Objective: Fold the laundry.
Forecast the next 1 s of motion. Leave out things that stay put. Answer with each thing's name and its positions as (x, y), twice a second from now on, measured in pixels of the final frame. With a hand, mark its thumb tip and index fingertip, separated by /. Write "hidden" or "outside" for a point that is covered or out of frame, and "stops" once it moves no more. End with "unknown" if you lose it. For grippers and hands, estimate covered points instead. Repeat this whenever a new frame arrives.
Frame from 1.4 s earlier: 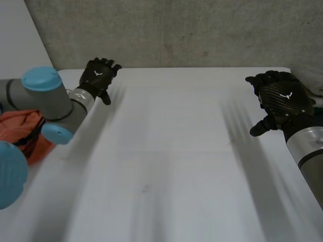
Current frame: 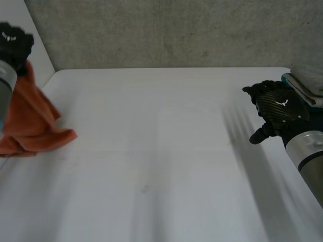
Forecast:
orange towel: (29, 121) (126, 150) (145, 159)
left robot hand: (25, 72)/(29, 59) (138, 127)/(146, 83) (94, 165)/(109, 118)
right robot hand: (251, 142)/(243, 89) (258, 140)/(251, 89) (220, 172)/(194, 126)

